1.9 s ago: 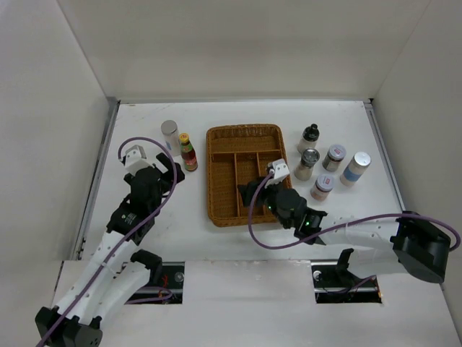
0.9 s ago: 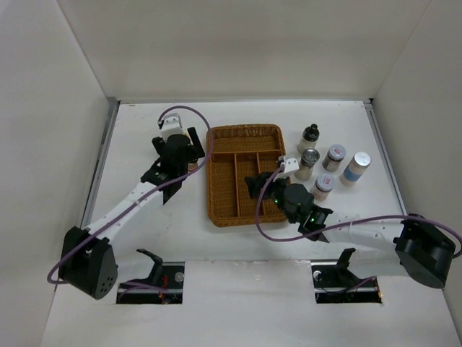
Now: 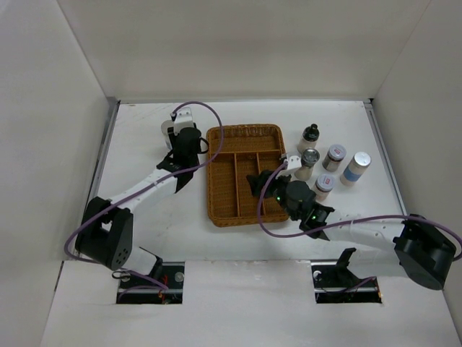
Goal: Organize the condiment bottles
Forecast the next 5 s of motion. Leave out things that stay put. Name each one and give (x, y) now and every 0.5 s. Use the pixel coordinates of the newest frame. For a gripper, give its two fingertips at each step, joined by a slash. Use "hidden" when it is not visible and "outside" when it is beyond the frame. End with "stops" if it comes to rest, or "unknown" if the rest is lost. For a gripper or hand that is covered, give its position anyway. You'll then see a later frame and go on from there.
red sauce bottle with yellow cap: hidden (214, 124) hidden hidden (220, 134) stops
grinder with dark clear top: (307, 164) (307, 164) (307, 164) (307, 164) (307, 164) (307, 164) (307, 164) (303, 156) (261, 136) (248, 136) (248, 137)
robot's left gripper: (181, 138)/(190, 136) (188, 107)/(198, 105) (216, 114)/(225, 114) (213, 124)/(226, 123) (201, 120)/(227, 116) (181, 167)/(204, 160) (183, 171)/(205, 164) (181, 172)/(202, 164) (176, 173)/(196, 164) stops
robot's right gripper: (248, 175)/(262, 171) (258, 170)/(272, 169) (262, 168)/(277, 167) (261, 168)/(277, 167) (260, 170)/(278, 169) (288, 145)/(308, 151) (302, 148)/(325, 155) (302, 148)/(319, 152) (249, 111)/(266, 111) (237, 131)/(256, 130) (279, 110)/(303, 114)

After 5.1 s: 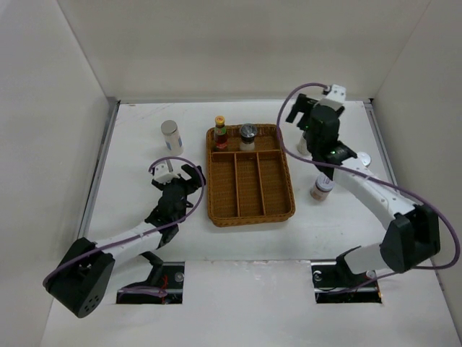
white bottle with black cap: (308, 139) (308, 139) (305, 141) (271, 125) (266, 137) stops
robot's left gripper: (179, 174)/(199, 166) (181, 174)/(201, 166) (180, 174)/(200, 166) (178, 172)/(197, 164) (176, 172)/(196, 163) (171, 163)/(193, 153) (158, 149)/(180, 138) (156, 138)/(176, 130) (161, 150)/(176, 145) (206, 145)/(222, 144) (214, 155)/(229, 155)
robot's right gripper: (293, 106)/(317, 113) (304, 131)/(326, 137) (303, 130)/(318, 134) (267, 112)/(283, 113) (261, 130)/(277, 130) (279, 117)/(302, 122) (276, 168)/(298, 170) (265, 173)/(286, 172) (265, 172)/(286, 172) (268, 172)/(288, 172) (272, 170)/(293, 171)

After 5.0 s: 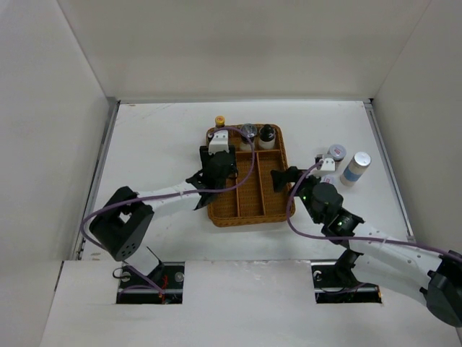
light spice jar with white lid: (323, 187) hidden (323, 187) (323, 187) (311, 168) (252, 162) (245, 163) stops
tall shaker with blue band: (355, 168) (355, 168) (355, 168) (355, 168) (355, 168) (355, 168) (355, 168) (355, 168) (355, 168) (355, 168) (329, 152)
robot's left gripper: (214, 156)/(229, 156) (203, 156)/(230, 154) (181, 175)/(205, 169) (182, 177)/(205, 169) (182, 176)/(204, 168) (174, 175)/(195, 166) (174, 175)/(195, 165) (177, 176)/(197, 166) (184, 178)/(204, 170) stops
robot's right gripper: (272, 170)/(293, 171) (295, 167)/(312, 170) (322, 169)/(346, 179) (315, 177)/(337, 186) (306, 159)/(324, 163) (242, 156)/(258, 154) (235, 157)/(255, 154) (308, 129)/(333, 138) (358, 145)/(381, 159) (355, 153)/(369, 163) (327, 137)/(344, 145)

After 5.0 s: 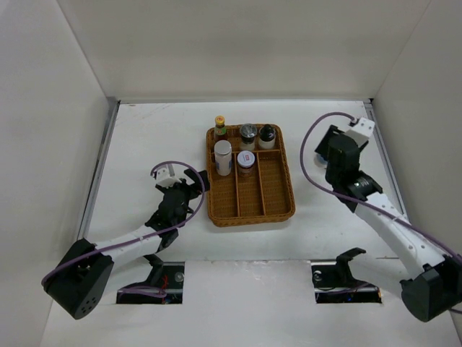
tall shaker with blue band: (328, 151) (290, 147) (278, 151) (270, 154) stops
dark spice jar with white lid: hidden (334, 158) (334, 158) (334, 158) hidden (334, 158) (294, 177) (254, 188) hidden (248, 197) (248, 197)
robot's left gripper: (184, 178)/(205, 170) (175, 175)/(195, 165) (175, 176)/(195, 166) (175, 176)/(195, 166) (178, 177)/(197, 168) (178, 177)/(198, 168) (178, 177)/(197, 168) (168, 176)/(187, 165) (168, 180)/(188, 168) stops
robot's right gripper: (326, 137)/(344, 144) (266, 138)/(282, 138) (263, 143)/(279, 143) (275, 130)/(300, 133) (329, 147)/(351, 158) (330, 149)/(345, 157) (293, 161)/(311, 164) (244, 183)/(260, 179) (237, 191)/(255, 185) (273, 151)/(297, 154) (310, 159)/(326, 174)

